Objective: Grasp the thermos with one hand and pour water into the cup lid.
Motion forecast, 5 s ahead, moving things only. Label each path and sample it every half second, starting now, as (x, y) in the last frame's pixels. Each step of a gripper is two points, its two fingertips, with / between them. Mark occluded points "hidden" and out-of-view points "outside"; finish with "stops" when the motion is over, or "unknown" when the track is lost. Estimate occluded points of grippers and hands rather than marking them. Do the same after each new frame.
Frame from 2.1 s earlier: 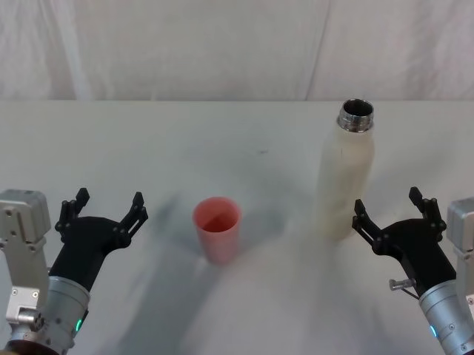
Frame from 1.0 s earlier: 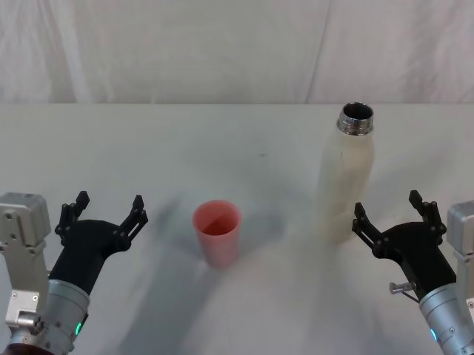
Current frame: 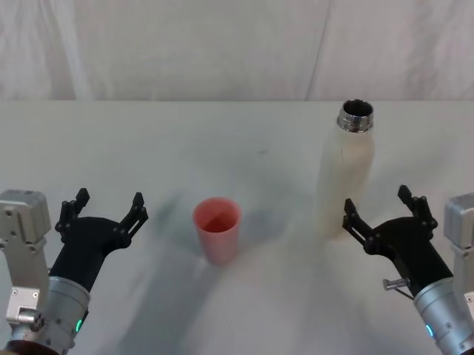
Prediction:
cream thermos with steel neck: (345, 175) (345, 175) (345, 175) (345, 175) (345, 175) (345, 175) (345, 175) (343, 174) (341, 173) (339, 169) (337, 162)
robot's right gripper: (346, 198)/(397, 187) (326, 196)/(376, 182) (324, 194)/(373, 180) (324, 189)/(372, 175) (324, 182)/(372, 170) (319, 179)/(366, 166) (315, 175)/(361, 163) (309, 175)/(354, 162) (309, 175)/(351, 163) (306, 176)/(348, 164) (304, 164)/(348, 150)

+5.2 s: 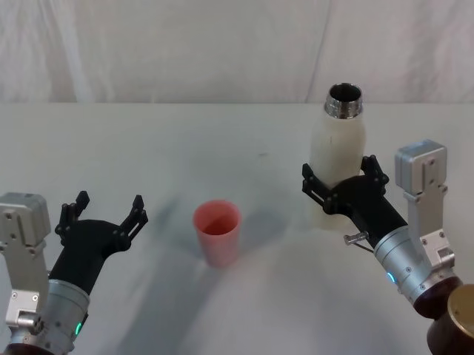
cream thermos with steel neck: (336, 159) (331, 155) (327, 152) (324, 151) (316, 154) (305, 161) (298, 168) (296, 174) (295, 174) (297, 171) (300, 169)
robot's right gripper: (304, 161)/(348, 146) (298, 159)/(343, 141) (293, 159)/(338, 136) (289, 161)/(333, 133) (285, 165)/(326, 132) (278, 174)/(311, 138) (274, 182)/(299, 145) (274, 186)/(292, 149) (275, 188)/(288, 151) (280, 184)/(292, 147) (282, 186)/(290, 149)

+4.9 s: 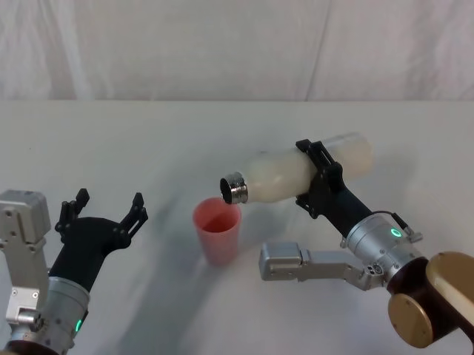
cream thermos with steel neck: (300, 169) (300, 168) (300, 166) (300, 164) (300, 166) (302, 167) (306, 162) (313, 156) (320, 153) (328, 150) (335, 151)
robot's right gripper: (282, 186)/(291, 149) (282, 185)/(289, 148) (283, 182)/(290, 145) (283, 181)/(290, 145) (283, 182)/(289, 145) (283, 182)/(290, 144) (285, 178)/(300, 139) (289, 173)/(312, 132) (293, 168)/(321, 127) (299, 165)/(332, 125) (305, 163)/(342, 125)

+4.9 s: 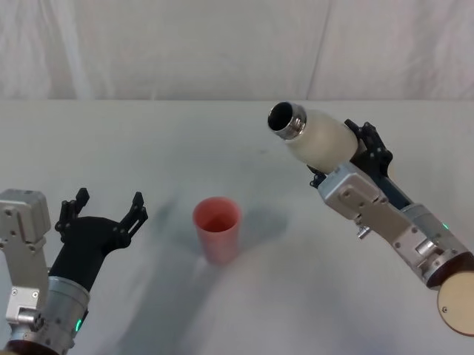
cream thermos with steel neck: (334, 149) (341, 155) (347, 157) (355, 157) (363, 157) (368, 157) (367, 156) (365, 157) (359, 164) (351, 169) (346, 169)
robot's right gripper: (304, 163)/(340, 125) (308, 163)/(347, 127) (312, 163)/(353, 129) (322, 163)/(366, 133) (330, 162)/(375, 142) (333, 163)/(377, 149) (333, 158)/(377, 145) (332, 158)/(376, 145) (329, 165)/(372, 152) (318, 170)/(360, 155) (313, 171)/(355, 155)

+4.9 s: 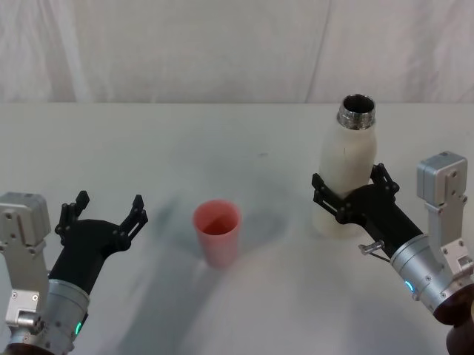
cream thermos with steel neck: (346, 169) (346, 169) (344, 172) (343, 174) (343, 175) (344, 178) (348, 180) (352, 180) stops
robot's right gripper: (314, 171)/(356, 154) (314, 173)/(355, 157) (312, 177)/(354, 160) (312, 178)/(353, 161) (312, 178)/(352, 162) (310, 180)/(353, 162) (314, 181)/(357, 164) (327, 182)/(371, 165) (328, 187)/(373, 170) (341, 201)/(387, 184) (359, 208)/(406, 193)

